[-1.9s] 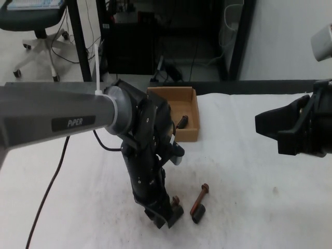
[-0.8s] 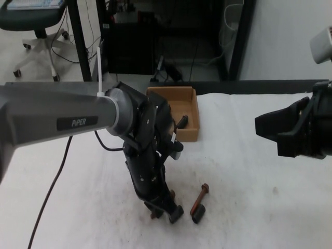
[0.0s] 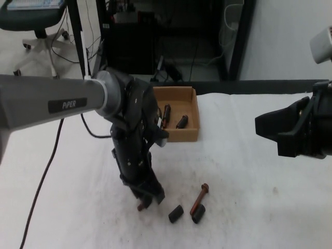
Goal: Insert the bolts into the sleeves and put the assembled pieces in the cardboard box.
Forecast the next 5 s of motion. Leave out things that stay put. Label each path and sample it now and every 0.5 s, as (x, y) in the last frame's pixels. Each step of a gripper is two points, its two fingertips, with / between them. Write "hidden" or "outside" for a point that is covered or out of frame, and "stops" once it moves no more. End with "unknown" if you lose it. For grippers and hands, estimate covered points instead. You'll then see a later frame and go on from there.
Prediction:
rusty bolt: (150, 197) (150, 197) (150, 197) (150, 197) (150, 196) (149, 185) (144, 149) (96, 156) (83, 161) (82, 165) (81, 166)
left gripper: (147, 207)/(139, 198) (155, 185)/(146, 175) (158, 192)/(148, 183) (154, 199)/(146, 190) (154, 200)/(145, 192) (153, 188)/(148, 183) (148, 149)/(144, 144) (102, 155)/(102, 148) (90, 159)/(91, 151) (89, 162)/(90, 154) (89, 163)/(90, 155)
right gripper: (256, 130)/(255, 121) (256, 130)/(255, 121) (256, 130)/(255, 121) (256, 130)/(255, 121) (256, 130)/(256, 121) (256, 133)/(256, 125) (242, 153)/(242, 144) (190, 167)/(192, 155) (175, 223)/(173, 204) (171, 229)/(170, 208) (177, 220)/(174, 200)

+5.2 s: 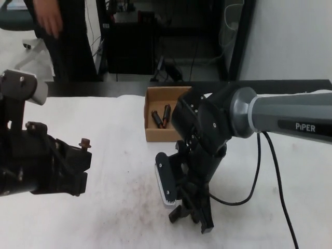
rusty bolt: (81, 166) (82, 164) (82, 162) (82, 162) (82, 162) (82, 162) (82, 162) (82, 161) (88, 117) (109, 21) (139, 38)
black sleeve: (176, 214) (176, 214) (177, 215) (177, 216) (178, 216) (178, 216) (177, 215) (176, 214) (167, 181) (152, 107) (160, 106)
left gripper: (89, 163)/(90, 155) (89, 161)/(90, 153) (90, 159)/(90, 151) (90, 159)/(90, 151) (90, 159)/(90, 151) (90, 159)/(90, 151) (90, 159)/(90, 151) (90, 158)/(91, 150) (95, 112)/(95, 104) (112, 10)/(110, 5) (141, 28)/(139, 22)
right gripper: (180, 216)/(177, 197) (179, 223)/(175, 204) (178, 229)/(173, 210) (176, 230)/(171, 211) (177, 229)/(173, 212) (178, 227)/(174, 213) (178, 226)/(175, 213) (177, 224)/(174, 211) (165, 190)/(164, 178) (147, 115)/(147, 105) (154, 117)/(155, 106)

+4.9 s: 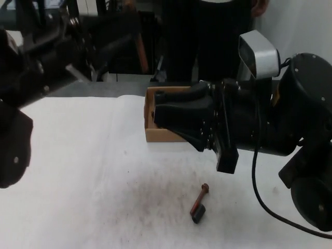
rusty bolt: (137, 35) (147, 49) (155, 56) (159, 71) (157, 67) (157, 60) (155, 58) (155, 70) (161, 77) (173, 72) (181, 76)
black sleeve: (160, 104) (159, 114) (160, 108) (161, 106) (158, 80) (157, 73) (156, 69) (155, 69) (160, 68) (172, 65) (180, 72)
left gripper: (139, 24)/(137, 19) (151, 40)/(149, 34) (159, 46)/(157, 40) (163, 62)/(162, 54) (161, 59)/(160, 51) (161, 50)/(160, 43) (159, 46)/(158, 39) (152, 21)/(147, 19) (141, 9)/(135, 10) (128, 27)/(124, 23) (121, 46)/(118, 39)
right gripper: (155, 115)/(156, 104) (154, 125)/(154, 113) (154, 118)/(155, 107) (156, 115)/(157, 104) (153, 91)/(154, 81) (152, 83)/(153, 74) (149, 79)/(151, 70) (149, 79)/(150, 69) (154, 77)/(155, 67) (167, 71)/(167, 63) (175, 74)/(172, 65)

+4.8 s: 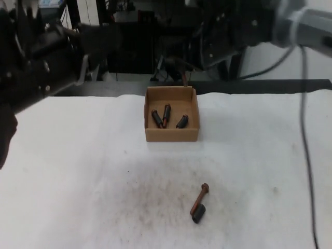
rusty bolt: (181, 68) (181, 88) (181, 108) (181, 119) stops
black sleeve: (179, 64) (181, 84) (182, 105) (182, 116) (180, 116) hidden hidden hidden hidden hidden hidden
left gripper: (120, 38)/(117, 31) (122, 59)/(120, 51) (125, 79)/(122, 71) (143, 105)/(141, 97) (185, 139)/(184, 130) (193, 179)/(181, 164) (215, 197)/(199, 185) (213, 185)/(197, 172) (211, 201)/(196, 189) (208, 200)/(198, 192) (205, 200)/(200, 195)
right gripper: (175, 67)/(174, 60) (174, 83)/(169, 73) (174, 98)/(164, 87) (195, 103)/(186, 88) (251, 92)/(250, 71) outside outside outside outside outside outside

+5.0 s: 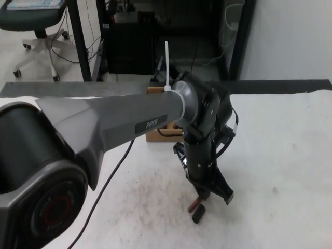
rusty bolt: (200, 198) (190, 194) (179, 190) (175, 188) (178, 188) (171, 155) (116, 138) (98, 158) (92, 185) (86, 213) (86, 213)
left gripper: (205, 200)/(200, 195) (195, 198)/(189, 190) (184, 196)/(177, 186) (179, 194)/(173, 185) (182, 193)/(177, 187) (174, 155)/(169, 151) (126, 131)/(127, 124) (109, 151)/(112, 142) (102, 179)/(104, 170) (94, 207)/(96, 197) (94, 207)/(96, 197)
right gripper: outside outside outside outside outside (312, 177)/(311, 165) (228, 198)/(233, 178) (207, 210)/(207, 188) (207, 218)/(198, 197) (206, 226)/(190, 206) (204, 226)/(189, 205)

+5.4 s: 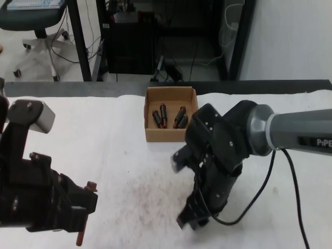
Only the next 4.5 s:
rusty bolt: (86, 213) (85, 211) (84, 205) (83, 200) (83, 198) (84, 193) (85, 188) (85, 188) (85, 188) (86, 169)
black sleeve: hidden (195, 193) (199, 189) (197, 190) (198, 192) (199, 192) (199, 192) (199, 193) (199, 192) (197, 181)
left gripper: (94, 207)/(96, 197) (94, 205)/(95, 195) (93, 199)/(94, 189) (92, 195)/(93, 185) (92, 192)/(93, 183) (93, 187)/(94, 177) (94, 182)/(94, 172) (94, 182)/(94, 172) (94, 182)/(94, 172) (95, 162)/(94, 153)
right gripper: (202, 226)/(188, 203) (197, 204)/(181, 197) (202, 203)/(186, 191) (201, 201)/(184, 191) (203, 199)/(192, 189) (202, 201)/(201, 183) (194, 206)/(192, 190) (195, 203)/(194, 189) (196, 200)/(196, 188) (193, 188)/(194, 177)

